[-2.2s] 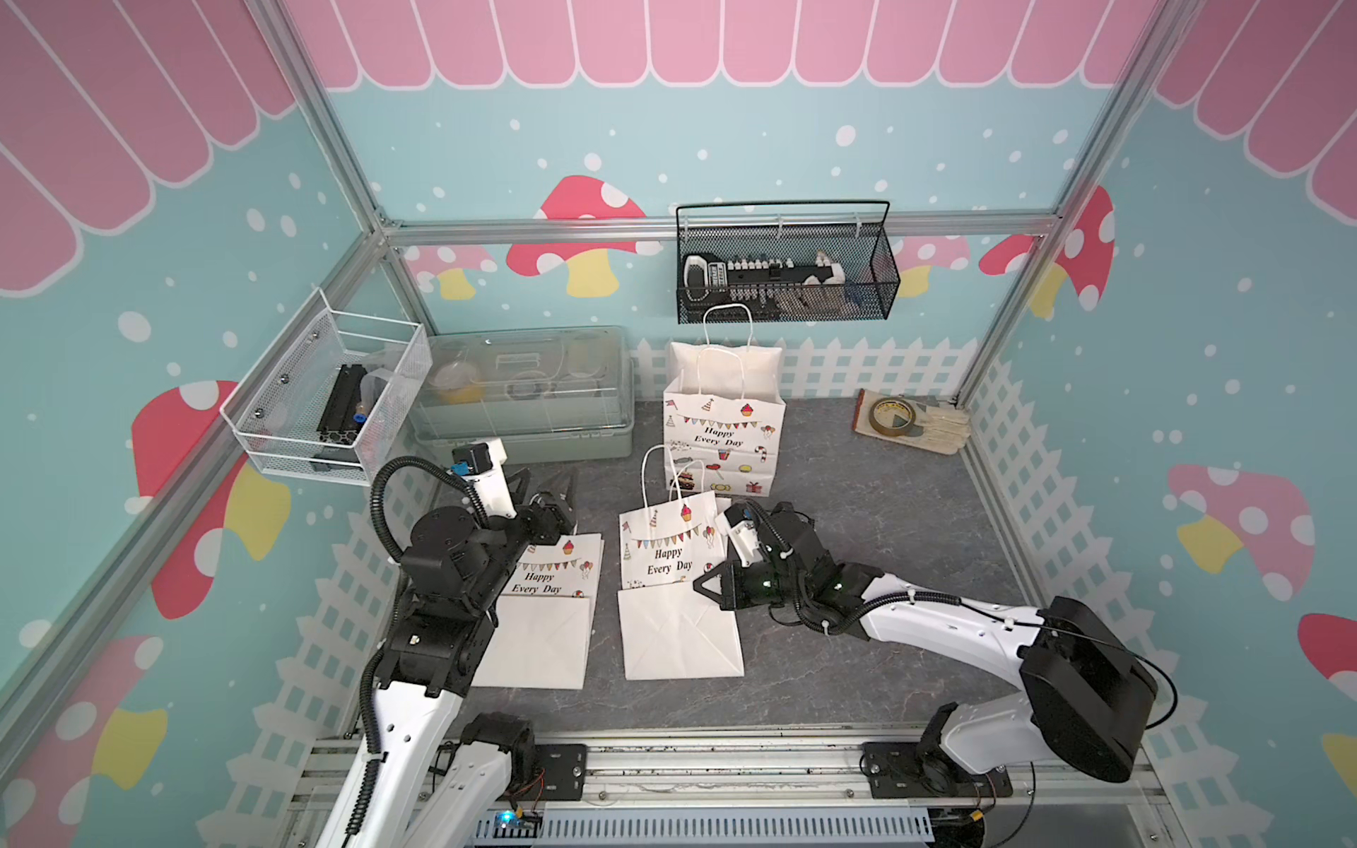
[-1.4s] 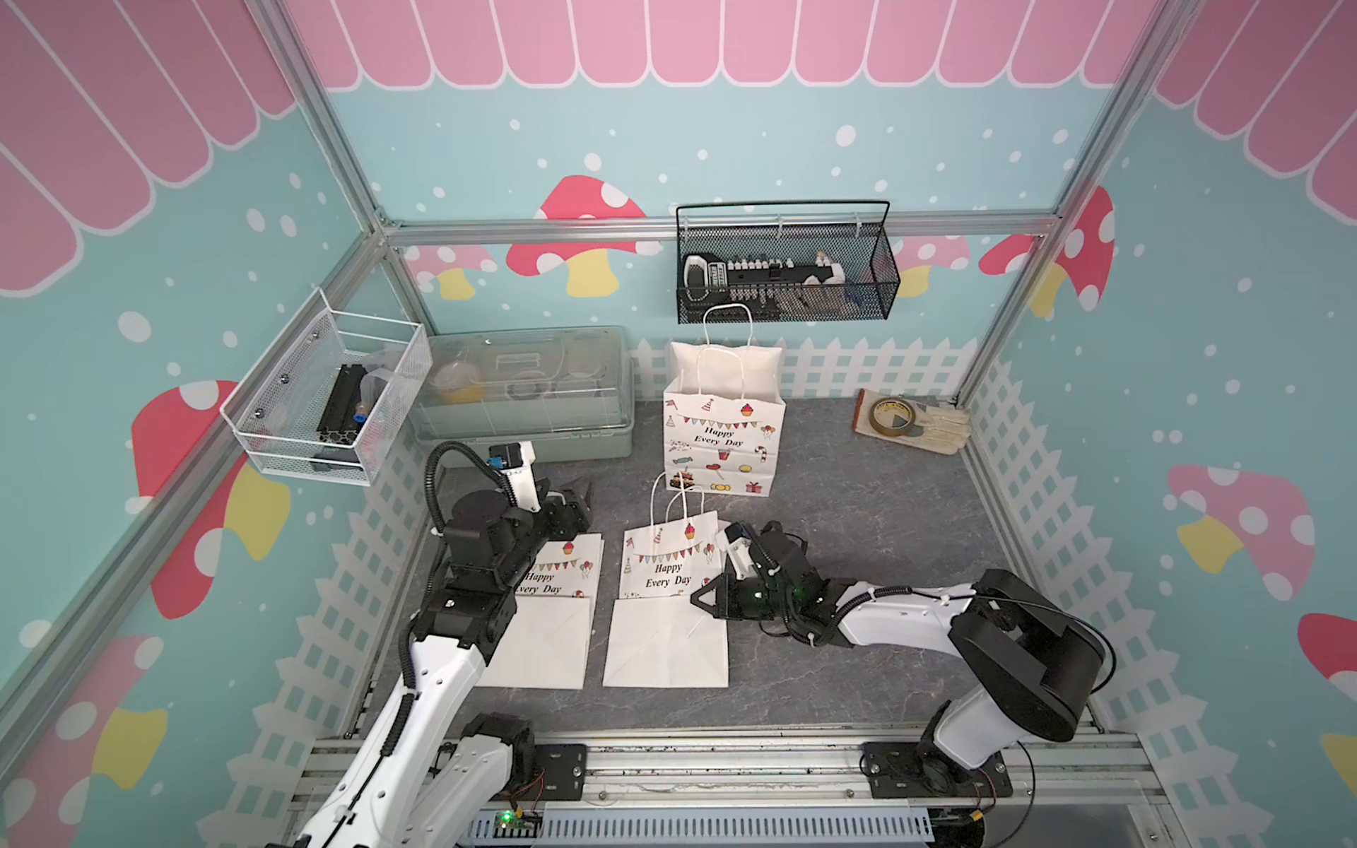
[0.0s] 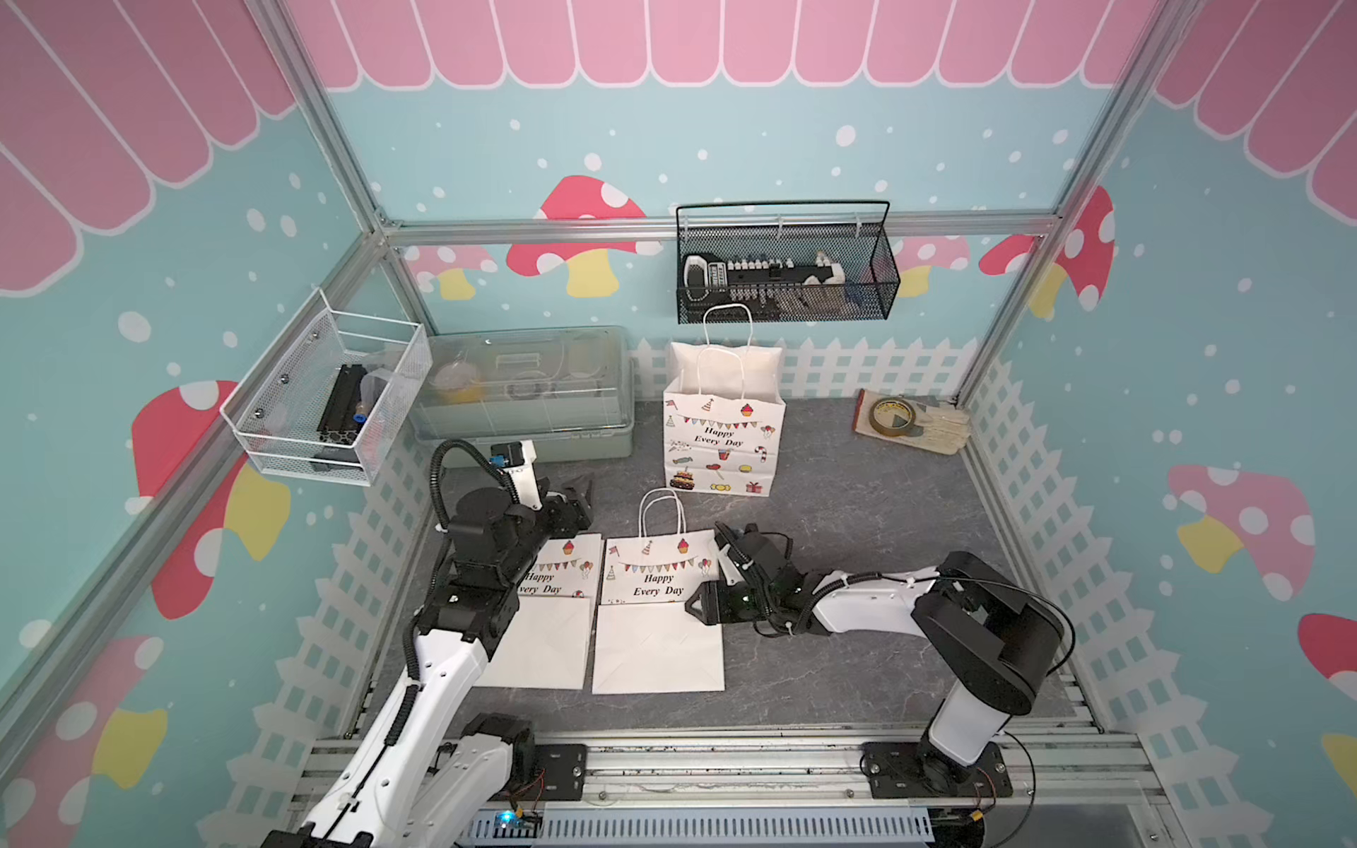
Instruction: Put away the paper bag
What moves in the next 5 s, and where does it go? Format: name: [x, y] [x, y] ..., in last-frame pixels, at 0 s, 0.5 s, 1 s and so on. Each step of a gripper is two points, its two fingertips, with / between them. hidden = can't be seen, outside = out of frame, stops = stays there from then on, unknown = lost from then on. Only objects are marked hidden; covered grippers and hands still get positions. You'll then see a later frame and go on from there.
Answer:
robot's left gripper: [549, 480]/[592, 476] [549, 480]/[592, 476] [550, 477]/[593, 474] [574, 474]/[622, 475] [625, 476]/[674, 486] [628, 444]/[678, 455] [632, 394]/[680, 402] [679, 399]/[723, 416] [692, 411]/[736, 432] [682, 418]/[726, 437] [676, 419]/[720, 435]
robot's right gripper: [686, 607]/[709, 606] [694, 607]/[724, 603] [713, 595]/[749, 590] [743, 558]/[784, 544] [771, 550]/[817, 528] [777, 495]/[821, 470] [774, 430]/[818, 406] [746, 431]/[784, 408] [744, 422]/[769, 406] [745, 430]/[776, 411] [755, 424]/[769, 416]

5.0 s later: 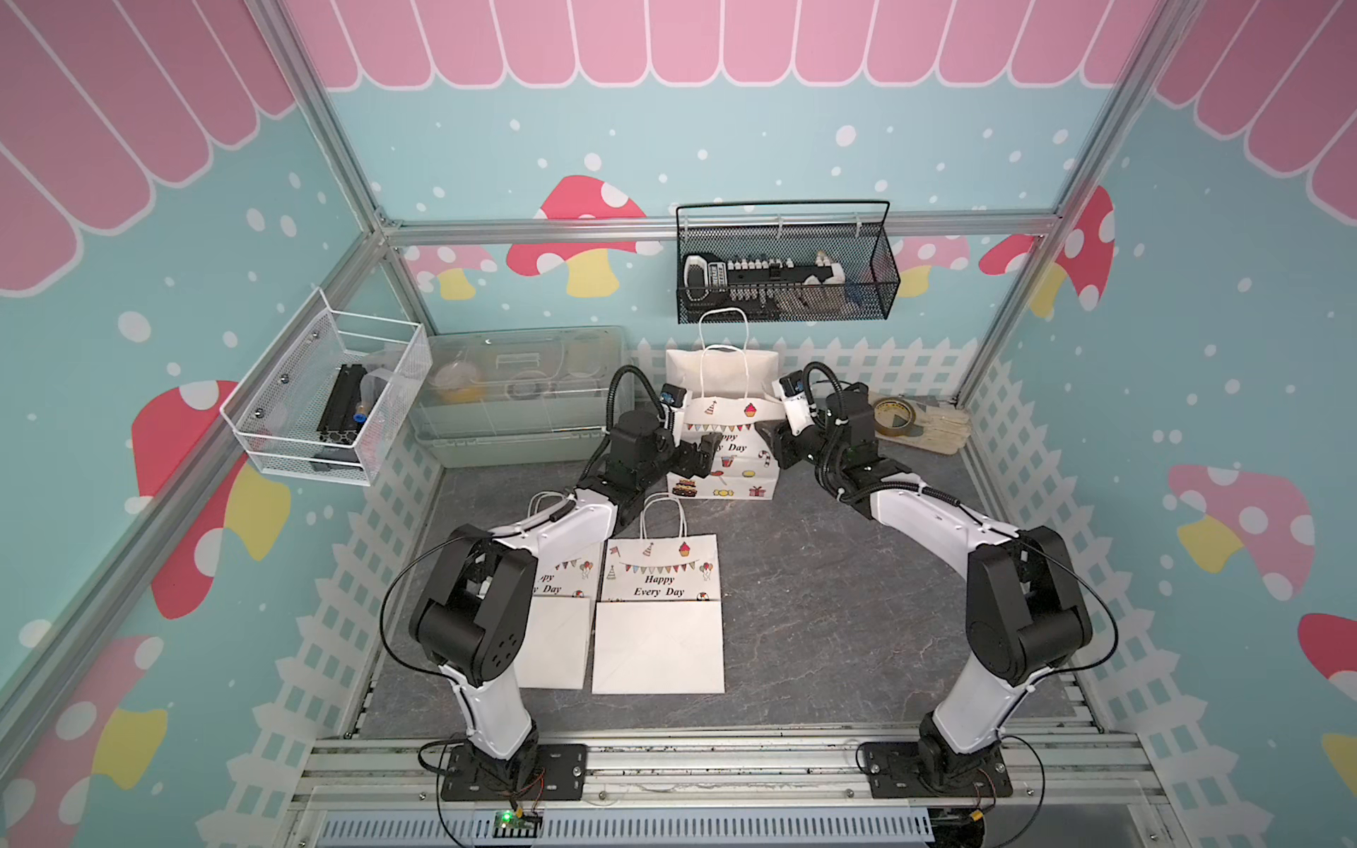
white Happy Every Day paper bag: [723, 420] [719, 416] [733, 415] [747, 414] [750, 417] [762, 423] [770, 445] [763, 449] [753, 448] [742, 447] [742, 443]
robot's left gripper: [676, 419]/[720, 435] [658, 422]/[705, 438] [636, 406]/[686, 428] [653, 437]/[695, 463] [684, 447]/[718, 476] [708, 457]/[719, 471] [715, 464]/[716, 465] [682, 450]/[683, 451] [677, 447]/[677, 448] stops
robot's right gripper: [755, 424]/[769, 416] [763, 419]/[765, 418] [781, 425]/[783, 424] [811, 422]/[812, 421] [813, 428]/[813, 427] [816, 420]/[817, 419] [821, 419]/[828, 411] [848, 408]/[883, 391] [848, 426]/[866, 415] [848, 429]/[861, 413] [839, 434]/[850, 416]

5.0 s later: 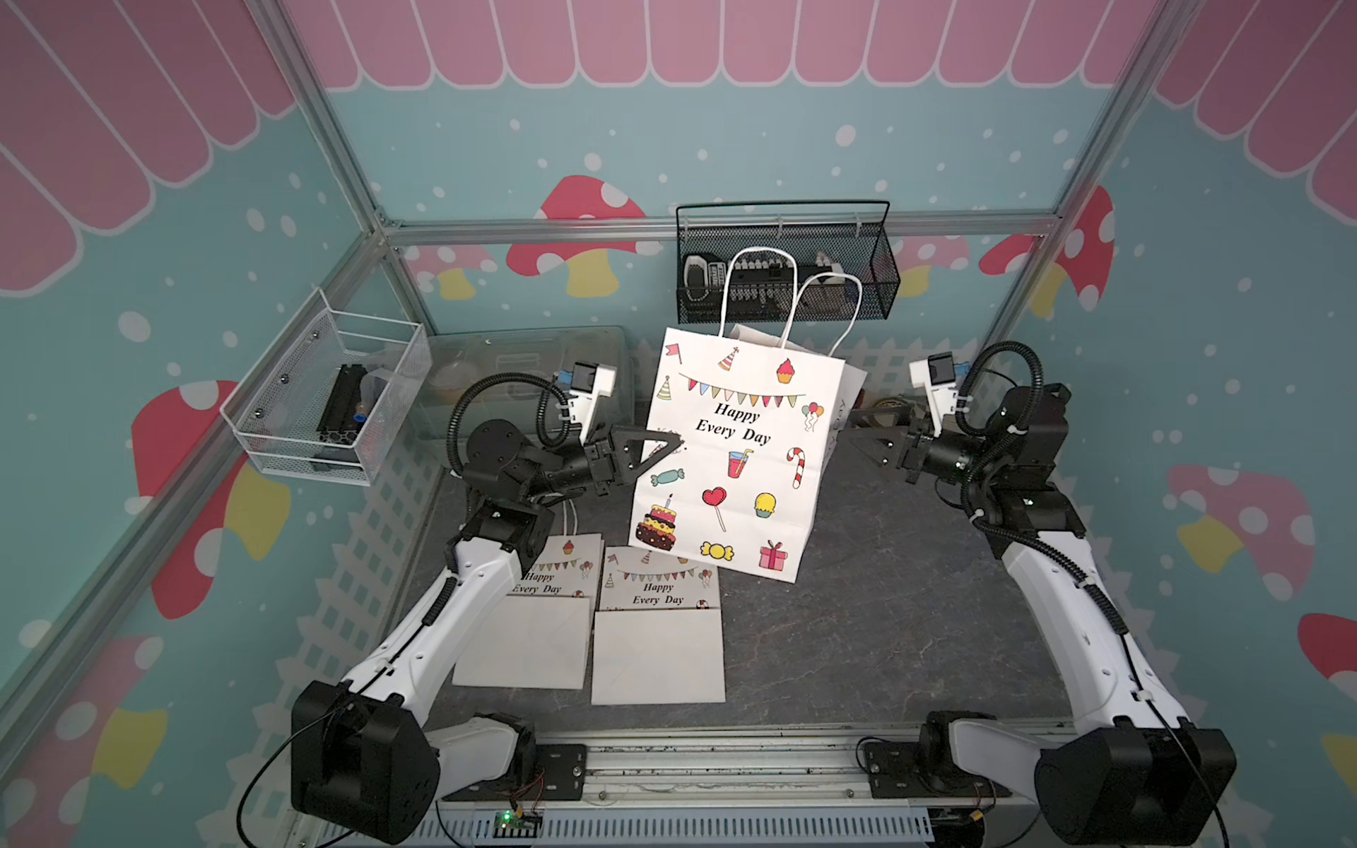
white Happy Every Day paper bag: [742, 443] [742, 441] [742, 441] [738, 435] [737, 420] [739, 414] [741, 416] [743, 416] stops
robot's left gripper: [678, 440]/[678, 441] [678, 439]/[678, 439] [678, 439]/[678, 440] [672, 433]/[672, 434] [665, 420]/[665, 421] stops
robot's right gripper: [839, 434]/[850, 416] [838, 436]/[849, 417] [836, 439]/[847, 418] [829, 452]/[839, 429] [819, 480]/[829, 458] [796, 485]/[802, 456] [796, 476]/[801, 447] [796, 474]/[802, 444] [796, 473]/[802, 442] [795, 468]/[802, 438] [802, 461]/[804, 435]

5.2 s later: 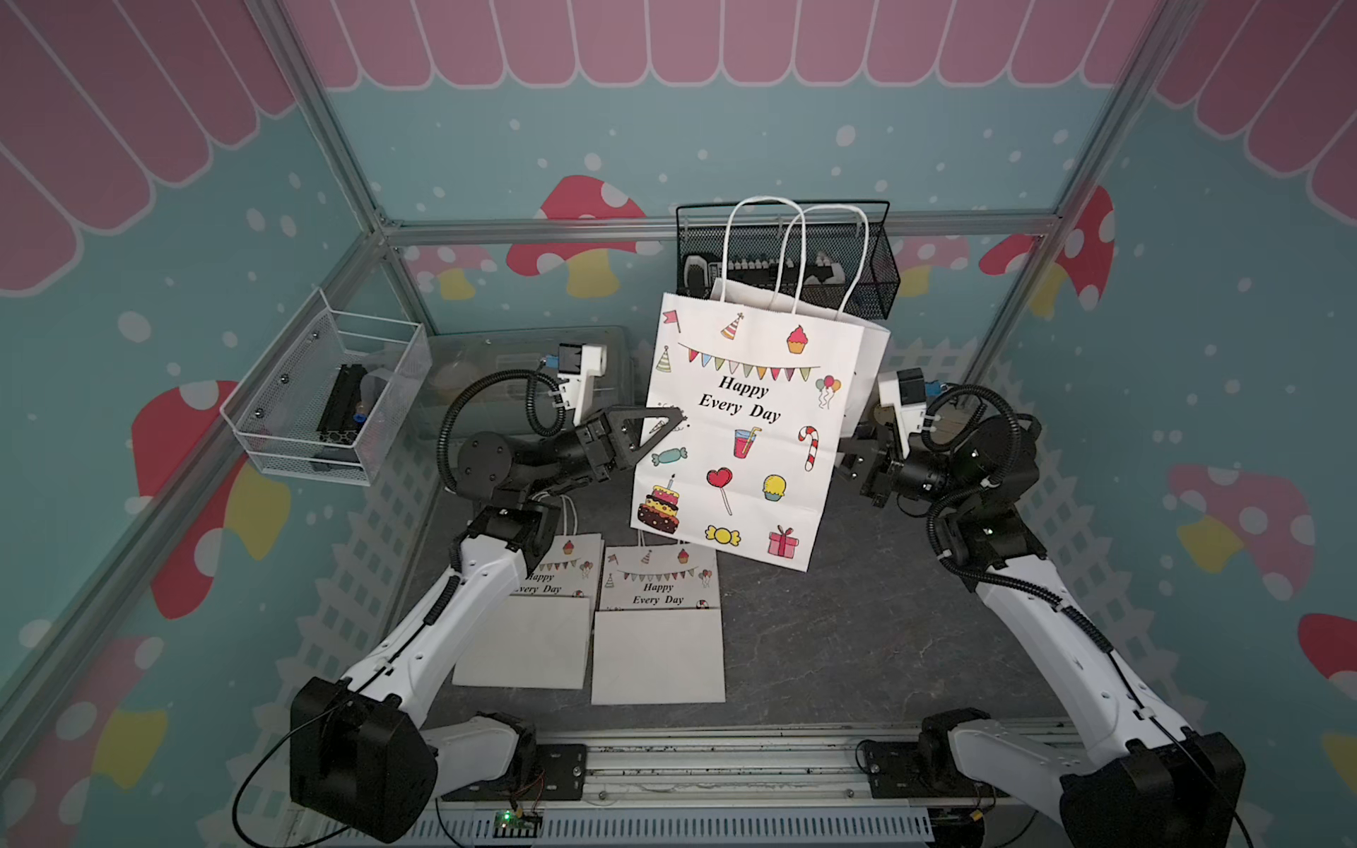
white Happy Every Day paper bag: [755, 420] [759, 432] [766, 442] [773, 452] [776, 457] [773, 458] [772, 469] [768, 469] [768, 449] stops
robot's left gripper: [680, 415]/[680, 416] [701, 425]/[703, 432] [714, 439]/[715, 439] [715, 444]/[716, 444] [723, 452]/[725, 454] [719, 447]/[725, 452] [663, 423]/[681, 433] [662, 443]/[671, 471] [671, 475]/[681, 503] [631, 467]/[657, 497] [652, 466]/[673, 493]
robot's right gripper: [806, 448]/[807, 435] [808, 438]/[808, 437] [815, 459]/[819, 435] [821, 456]/[830, 420] [815, 424]/[828, 409] [818, 413]/[822, 409] [804, 423]/[805, 422] [796, 421]/[796, 420] [802, 385]/[800, 384] [817, 381]/[816, 379] [808, 388]/[807, 387]

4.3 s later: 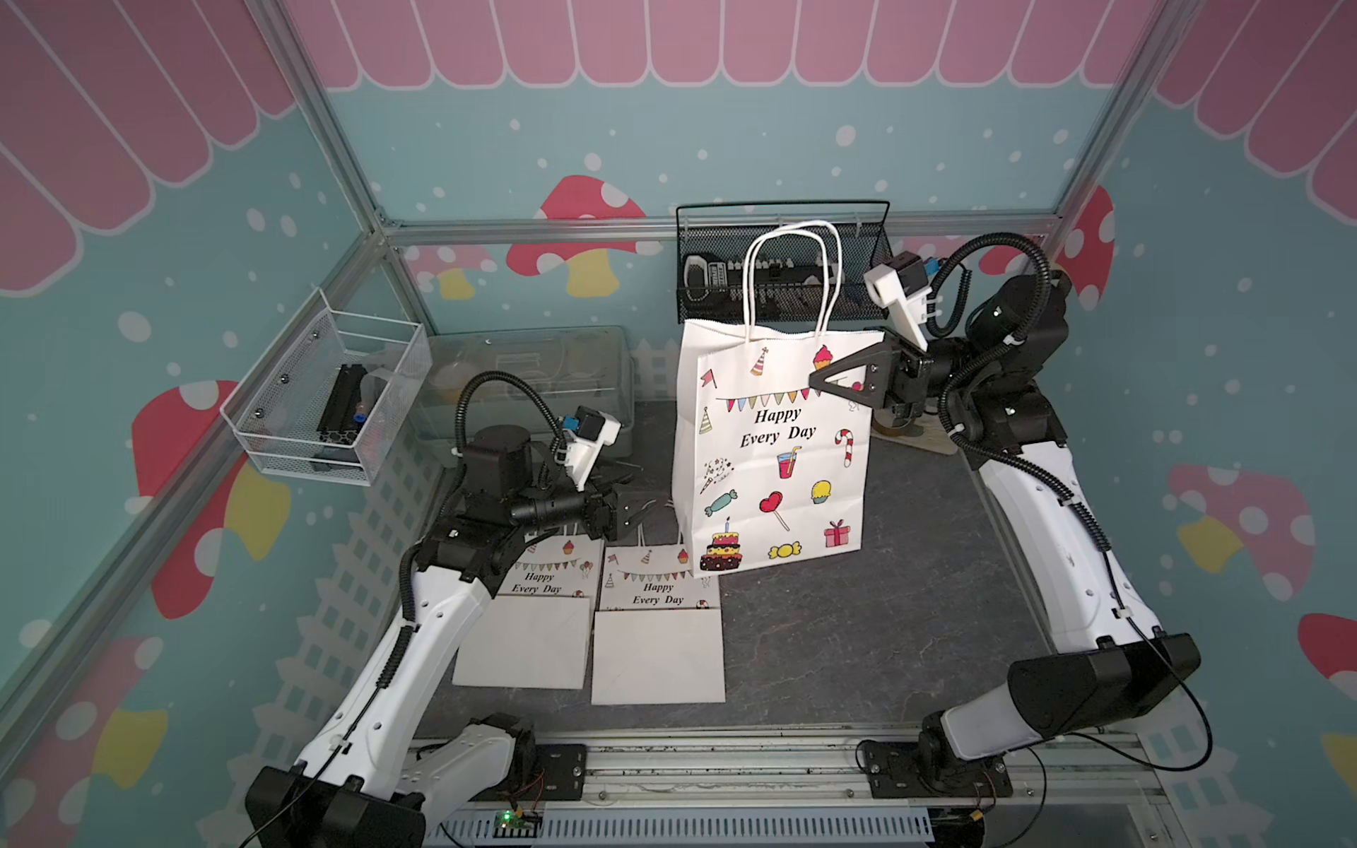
white Happy Every Day paper bag: [774, 441] [772, 449] [767, 452] [761, 460] [757, 475] [751, 483] [744, 485] [744, 480] [746, 471] stops
robot's left gripper: [641, 472]/[665, 498] [645, 470]/[667, 495] [670, 469]/[688, 498] [672, 449]/[686, 482] [675, 440]/[674, 484] [694, 450]/[702, 487] [699, 456]/[708, 480] [702, 459]/[707, 471] [704, 461]/[705, 462] [694, 440]/[694, 441] [702, 445]/[702, 446]
robot's right gripper: [811, 380]/[810, 379] [812, 384]/[811, 383] [801, 393]/[799, 392] [795, 396]/[794, 395] [791, 409]/[790, 408] [787, 421]/[786, 420] [771, 423]/[771, 422] [773, 418]/[773, 417] [779, 414]/[783, 406] [803, 436]/[805, 414] [805, 453]/[803, 439]

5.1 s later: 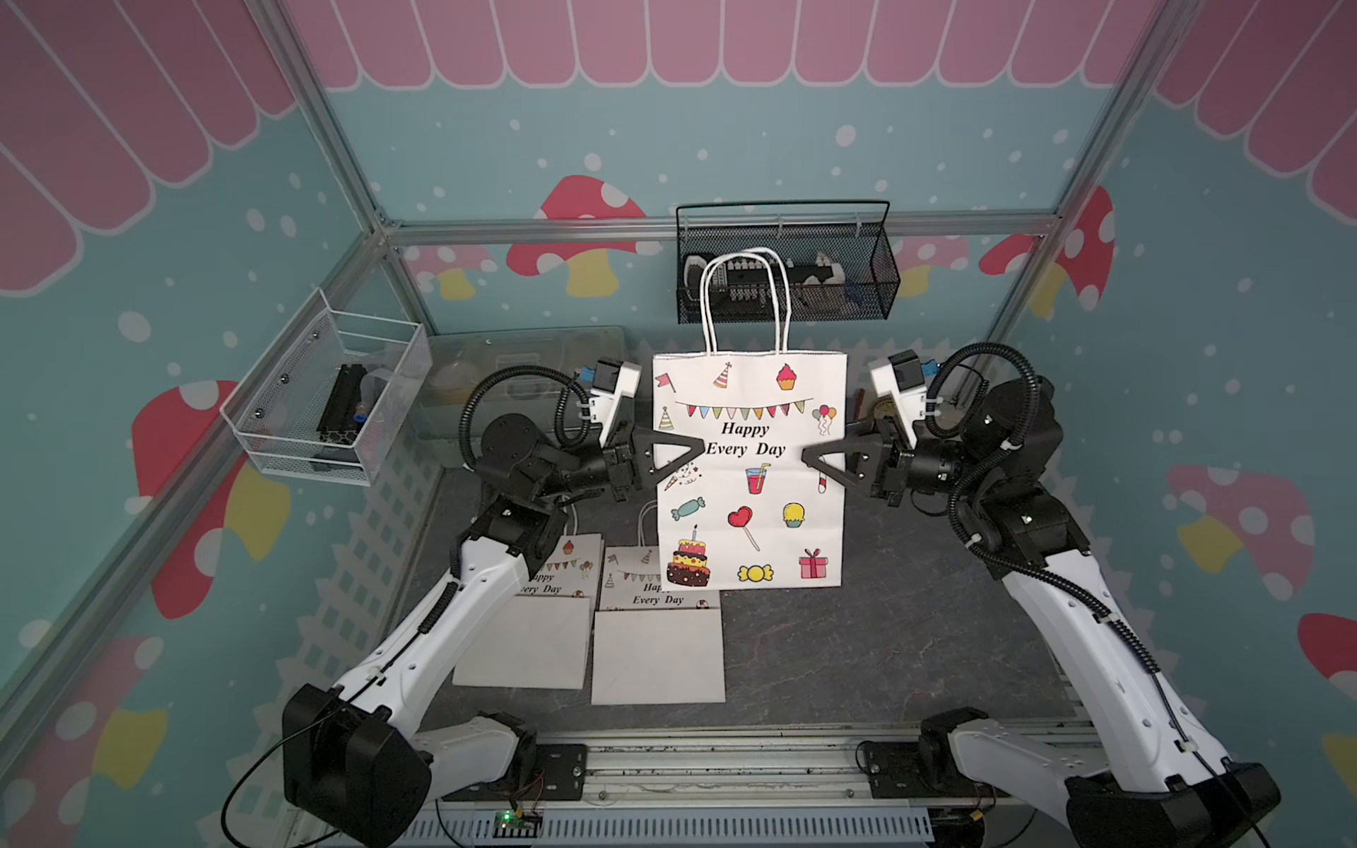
white Happy Every Day paper bag: [751, 464] [754, 464] [757, 462] [760, 458] [761, 454] [765, 449] [765, 445] stops
robot's left gripper: [702, 445]/[702, 447] [704, 447]/[703, 463] [706, 458]/[706, 473] [707, 467]/[707, 468] [708, 464]/[708, 465] [712, 459]/[712, 460] [713, 461]/[713, 472] [714, 462]/[713, 480] [717, 470]/[717, 481] stops
robot's right gripper: [804, 454]/[803, 443] [803, 447]/[803, 446] [810, 440]/[810, 439] [811, 439]/[811, 438] [809, 459]/[811, 444] [799, 478]/[801, 469] [800, 476]/[800, 475] [804, 466]/[804, 465] [802, 465]/[802, 464] [806, 478]/[807, 467] [811, 436]/[812, 431]

